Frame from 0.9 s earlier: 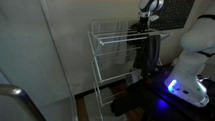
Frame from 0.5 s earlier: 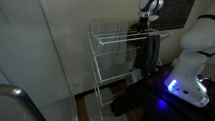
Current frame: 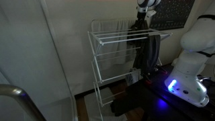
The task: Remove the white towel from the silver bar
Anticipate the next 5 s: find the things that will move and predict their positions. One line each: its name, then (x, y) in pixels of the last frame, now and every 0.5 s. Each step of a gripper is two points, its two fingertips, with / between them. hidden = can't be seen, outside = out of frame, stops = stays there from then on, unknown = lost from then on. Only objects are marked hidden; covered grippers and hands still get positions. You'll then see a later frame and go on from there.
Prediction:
white towel: (116, 43) (116, 43) (116, 43) (116, 43) (116, 43) (116, 43) (116, 43) (116, 41) (116, 37) (117, 31) (117, 25)
gripper: (140, 28)/(136, 31) (135, 18)/(132, 21) (130, 15)/(130, 19) (128, 18)/(128, 22) (127, 19)/(127, 21) (127, 19)/(127, 20) (127, 19)/(127, 19) (126, 15)/(126, 15) (127, 9)/(127, 9) outside outside

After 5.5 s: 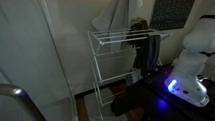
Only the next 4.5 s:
white towel: (117, 20) (119, 18) (121, 19) (119, 25) (119, 29) (124, 32) (129, 36) (134, 36) (127, 43) (124, 45)
gripper: outside outside outside (122, 4)/(122, 3) (127, 18)/(127, 18) (138, 31)/(139, 31) (151, 36)/(153, 35) (162, 32)/(163, 31) (160, 31)/(166, 26) (160, 31)/(166, 26)

